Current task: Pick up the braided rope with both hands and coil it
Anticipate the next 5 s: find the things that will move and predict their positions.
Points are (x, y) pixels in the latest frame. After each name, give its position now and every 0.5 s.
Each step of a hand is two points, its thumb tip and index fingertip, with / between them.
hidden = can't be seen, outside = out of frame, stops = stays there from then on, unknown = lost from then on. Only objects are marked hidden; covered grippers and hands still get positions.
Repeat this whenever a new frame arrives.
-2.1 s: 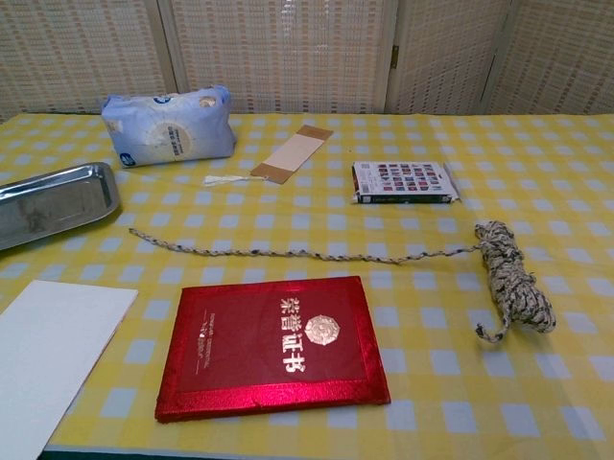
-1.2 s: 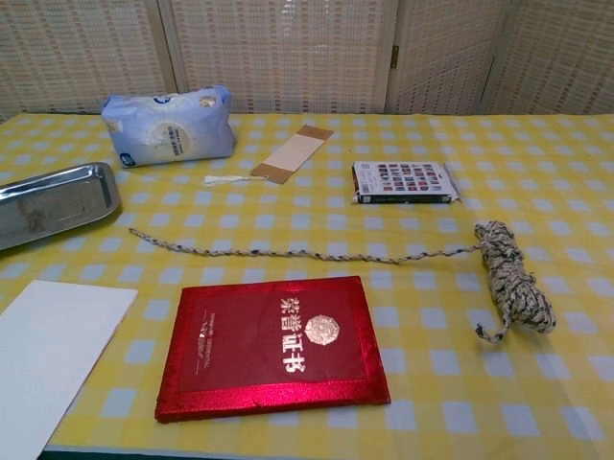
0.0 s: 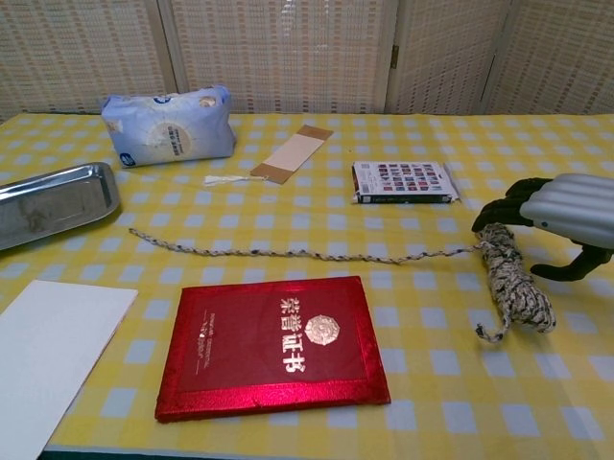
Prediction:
braided rope bundle: (507, 274) (511, 280) (512, 283) (506, 280) (496, 272) (490, 265) (478, 259) (467, 256) stops
left robot hand: outside outside outside outside outside outside (97, 221)/(123, 180) (171, 241)/(186, 213) (198, 255)/(205, 239) (206, 257)/(207, 247) (204, 260)/(205, 253)
right robot hand: (531, 269)/(474, 230) (536, 272)/(489, 244) (538, 276)/(495, 250) (527, 273)/(489, 247) (520, 264)/(490, 241) (520, 254)/(495, 236) (506, 247)/(480, 231) (495, 244)/(468, 229) stops

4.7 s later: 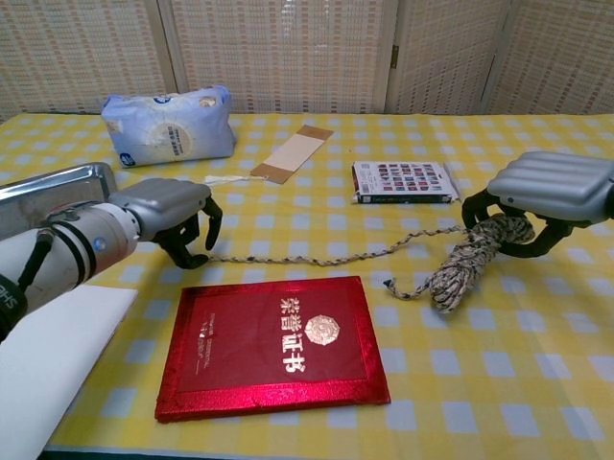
braided rope bundle: (468, 258) (469, 259) (469, 260) (473, 229) (461, 226) (402, 206) (322, 163) (265, 150) (254, 103) (275, 59) (299, 40)
left robot hand: (207, 258)/(208, 248) (201, 262)/(202, 256) (203, 259)/(203, 256) (206, 242)/(207, 239) (200, 164)/(202, 158) (214, 54)/(217, 45) outside outside outside (283, 68)/(286, 59) (240, 93)/(242, 85)
right robot hand: (497, 246)/(470, 230) (498, 248)/(471, 232) (499, 249)/(472, 233) (503, 223)/(479, 203) (492, 221)/(467, 201) (439, 202)/(418, 181) (366, 168)/(352, 143) (304, 163)/(297, 135) (283, 129)/(283, 101) (296, 82)/(298, 52) (314, 59)/(321, 25)

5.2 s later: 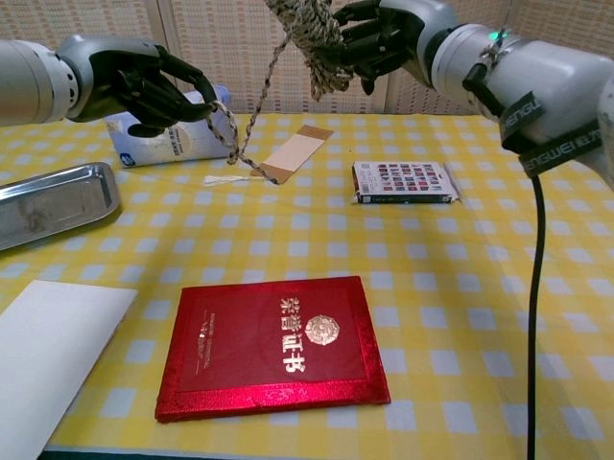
braided rope bundle: (309, 38) (315, 93) (280, 133) (259, 133) (262, 67) (298, 29) (321, 34) (322, 50) (339, 83) (353, 74) (389, 57)
left robot hand: (211, 109)/(212, 102) (167, 85)/(167, 78) (184, 28)/(184, 22) (215, 5)/(215, 4) (207, 30)/(207, 22) (193, 93)/(194, 84) (177, 113)/(178, 105) (168, 118)/(184, 106) (141, 113)/(152, 43) (41, 102)/(46, 11) outside
right robot hand: (321, 56)/(331, 19) (345, 123)/(342, 80) (318, 159)/(309, 118) (291, 157)/(290, 123) (284, 100)/(298, 70) (299, 45)/(319, 17) (324, 47)/(341, 16) (347, 76)/(355, 39) (368, 105)/(368, 66) (387, 97)/(387, 54) (421, 83)/(421, 35)

